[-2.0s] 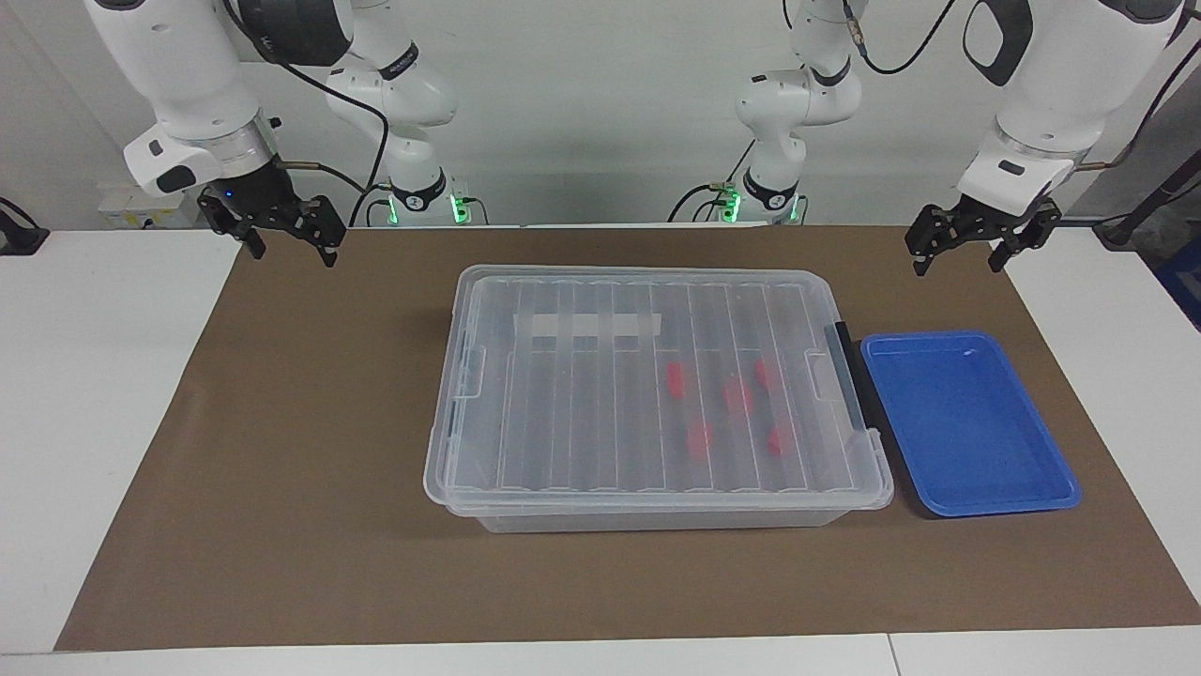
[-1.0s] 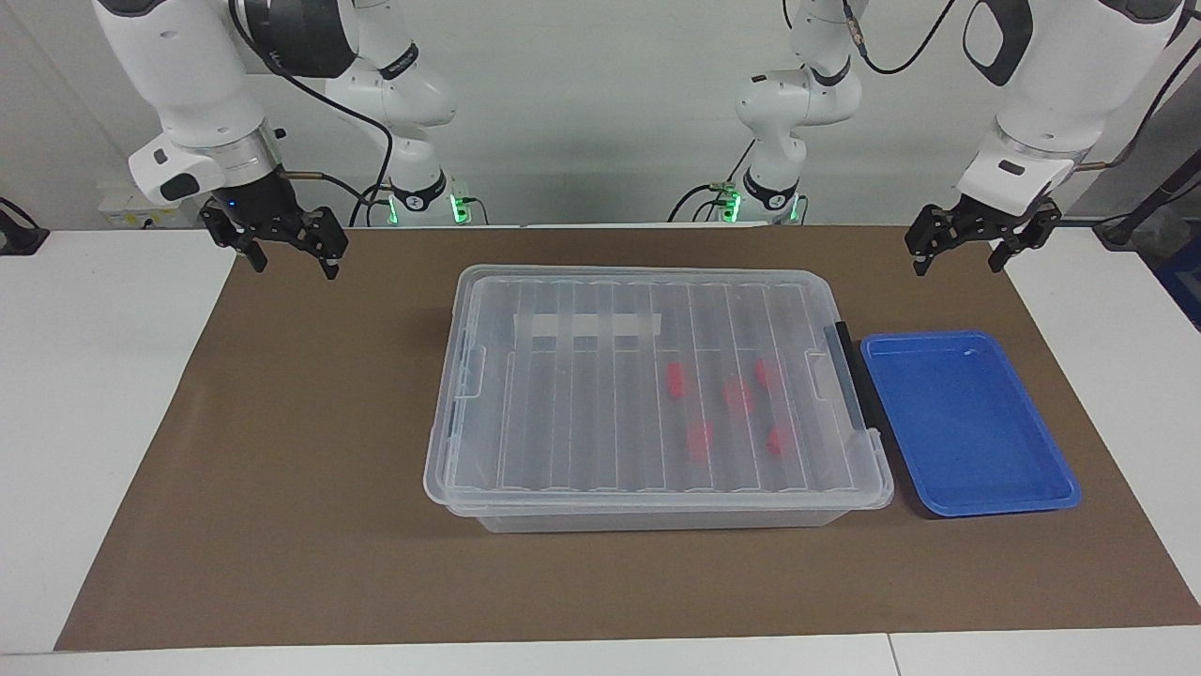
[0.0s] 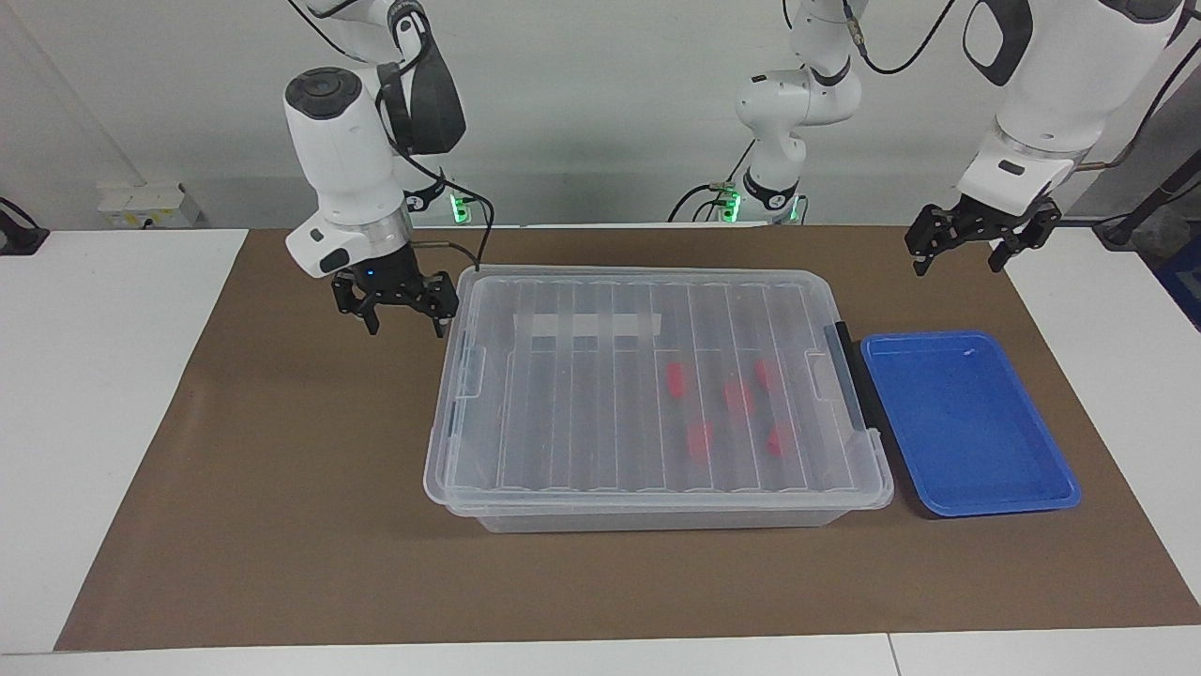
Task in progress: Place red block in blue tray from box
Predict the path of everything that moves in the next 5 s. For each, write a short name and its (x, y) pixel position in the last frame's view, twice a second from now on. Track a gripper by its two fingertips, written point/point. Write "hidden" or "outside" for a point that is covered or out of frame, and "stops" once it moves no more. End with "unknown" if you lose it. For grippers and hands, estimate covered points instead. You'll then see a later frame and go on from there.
clear plastic box lid: (651, 385) (651, 385) (636, 385) (580, 384) (523, 383) (484, 383) stops
robot's left gripper: (924, 269)/(994, 264) (924, 269)/(994, 264) (924, 269)/(994, 264) (924, 269)/(994, 264) (924, 269)/(994, 264) (898, 271)/(963, 263) (770, 297)/(827, 284) (735, 371)/(785, 359) (732, 394)/(778, 381) (713, 403)/(758, 391) (711, 406)/(756, 395)
robot's right gripper: (387, 337)/(447, 340) (396, 358)/(455, 361) (382, 362)/(442, 361) (328, 374)/(391, 362) (274, 382)/(336, 356) (240, 382)/(300, 351) (240, 380)/(300, 348) (243, 337)/(309, 317) (273, 306)/(338, 308) (263, 281)/(330, 288) (251, 259)/(321, 267)

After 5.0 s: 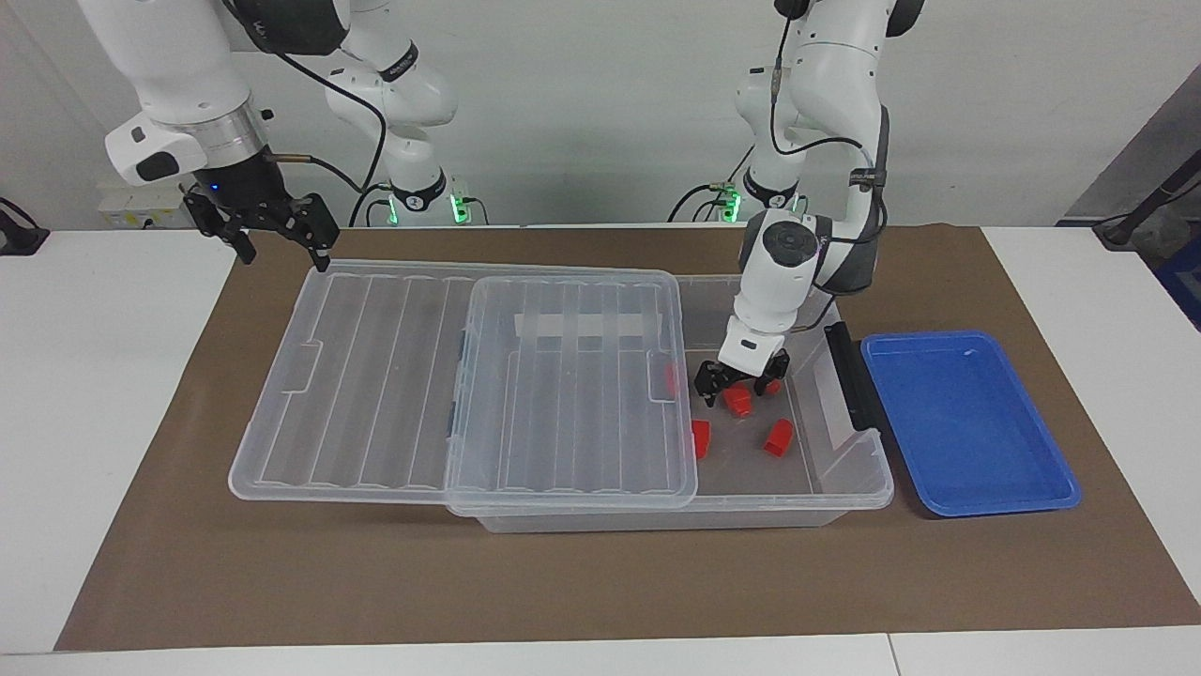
clear plastic box lid: (477, 383) (477, 383) (477, 383) (477, 383) (477, 383) (477, 383) (477, 383) (484, 383) (514, 384) (563, 385) (607, 385)
red block: (738, 398) (739, 400) (738, 402) (782, 369) (864, 350) (930, 375) (993, 401) (965, 421) stops
robot's left gripper: (712, 406)/(757, 395) (716, 406)/(752, 398) (727, 406)/(744, 402) (760, 366)/(779, 360) (870, 346)/(893, 344) (996, 352)/(1020, 352) (975, 402)/(995, 402) (949, 423)/(967, 423) (956, 418)/(974, 418) (952, 419)/(969, 419) (940, 417)/(979, 416)
robot's right gripper: (253, 258)/(322, 266) (257, 255)/(325, 263) (258, 256)/(326, 263) (260, 261)/(326, 269) (258, 298)/(273, 301) (233, 334)/(234, 334) (247, 365)/(248, 365) (267, 373)/(268, 373) (300, 375)/(301, 375) (352, 374)/(352, 374) (395, 369)/(396, 369)

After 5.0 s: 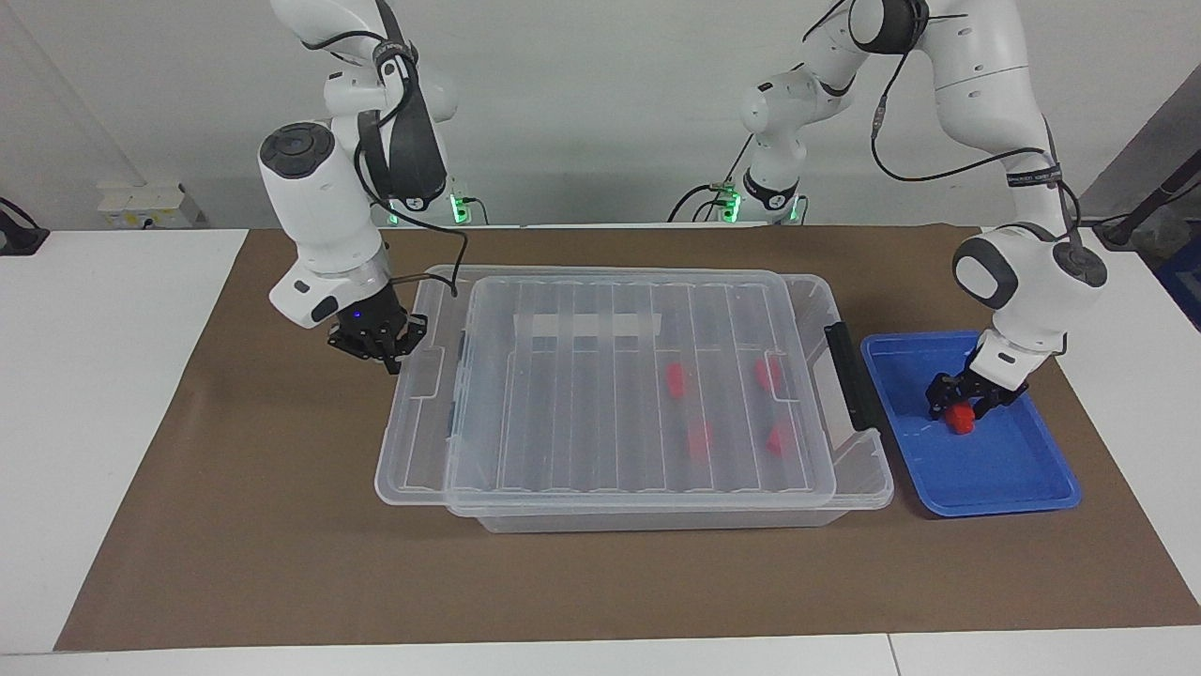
clear plastic box lid: (606, 385) (631, 385) (644, 385) stops
robot's left gripper: (940, 417)/(978, 416) (970, 400)/(1012, 400) (943, 321)/(999, 322) (858, 260)/(924, 267) (861, 262)/(927, 268) (866, 249)/(933, 255) (866, 258)/(932, 264) stops
robot's right gripper: (394, 369)/(394, 369) (419, 365)/(420, 365) (431, 362)/(431, 362) (437, 361)/(437, 361) (440, 360)/(441, 360) (422, 345)/(423, 345) (343, 328)/(372, 330) (273, 277)/(338, 284) (257, 249)/(324, 257) (267, 249)/(334, 257) (270, 249)/(337, 257)

